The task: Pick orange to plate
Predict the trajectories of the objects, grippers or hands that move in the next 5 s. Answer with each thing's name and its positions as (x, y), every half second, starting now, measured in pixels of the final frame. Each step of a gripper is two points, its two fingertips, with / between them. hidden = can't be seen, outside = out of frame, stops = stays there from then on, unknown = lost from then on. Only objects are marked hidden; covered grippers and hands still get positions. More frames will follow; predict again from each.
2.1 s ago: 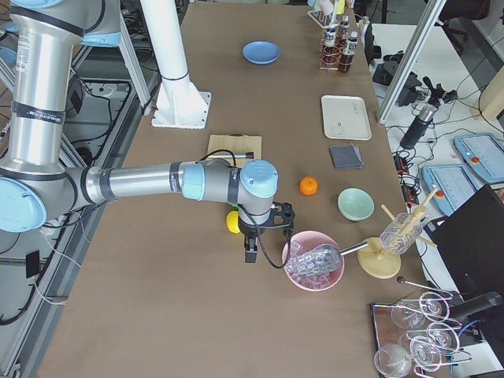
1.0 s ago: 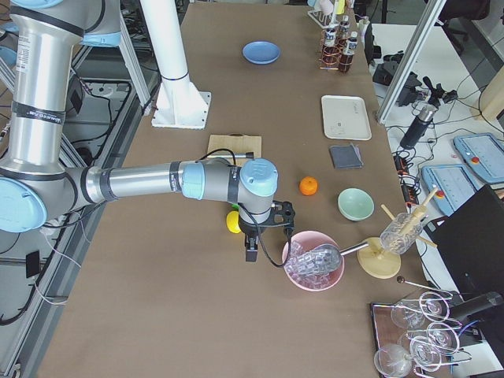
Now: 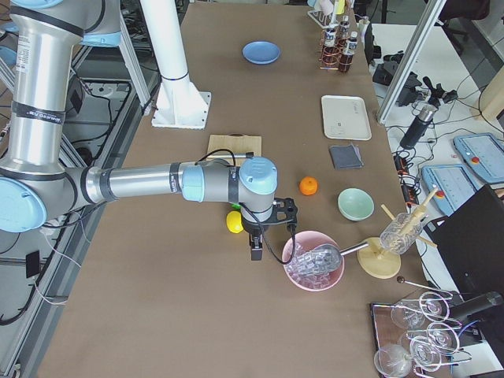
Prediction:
blue plate: (261, 52) (261, 52) (261, 52) (261, 52) (261, 52) (261, 52) (262, 52) (263, 54) (264, 56) (273, 74) (279, 94)
robot's left gripper: outside outside outside/(281, 5) (274, 24)/(271, 27) (268, 36)/(265, 39) (266, 40)/(263, 43) (265, 42)/(262, 44) (264, 44)/(263, 44) (267, 45)/(267, 45) (278, 63)/(278, 63) (278, 88)/(278, 88)
robot's right gripper: (253, 230)/(255, 256) (264, 226)/(269, 253) (274, 208)/(276, 233) (274, 195)/(274, 217) stops

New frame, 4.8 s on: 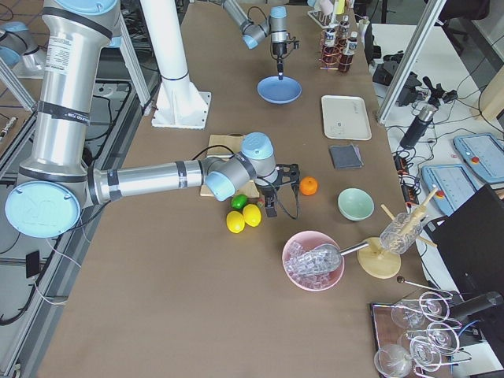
blue plate: (280, 90) (277, 102) (276, 110) stops
orange: (308, 186) (308, 186) (308, 186) (308, 186) (308, 186) (308, 186) (308, 185) (307, 185) (307, 184) (307, 184) (306, 176)
robot's left gripper: (279, 80)/(279, 80) (276, 95)/(276, 95) (279, 92)/(279, 95) (291, 62)/(291, 67) (294, 16)/(291, 21) outside outside outside outside stops
robot's right gripper: (274, 193)/(274, 215) (274, 193)/(274, 215) (274, 192)/(274, 214) (288, 177)/(289, 197) (296, 165)/(298, 182) (307, 166)/(310, 182) (309, 172)/(311, 189) (307, 176)/(309, 193) stops

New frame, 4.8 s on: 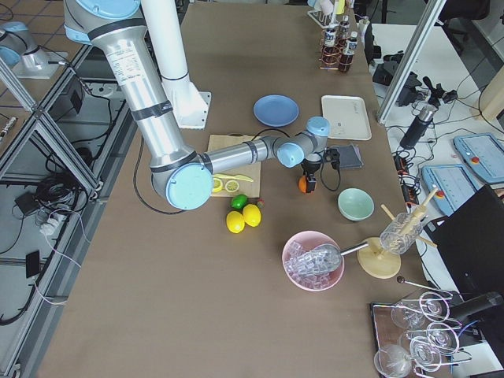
orange: (307, 184) (304, 160) (302, 136) (294, 123) (284, 115) (276, 108) stops
robot's right gripper: (305, 175)/(307, 192) (304, 175)/(307, 189) (303, 138)/(303, 150) (286, 106)/(282, 116) (277, 106)/(273, 114) (280, 99)/(275, 110) (291, 93)/(288, 106) (297, 131)/(300, 147) (286, 185)/(294, 207) (258, 231)/(261, 257) (251, 238)/(253, 265)

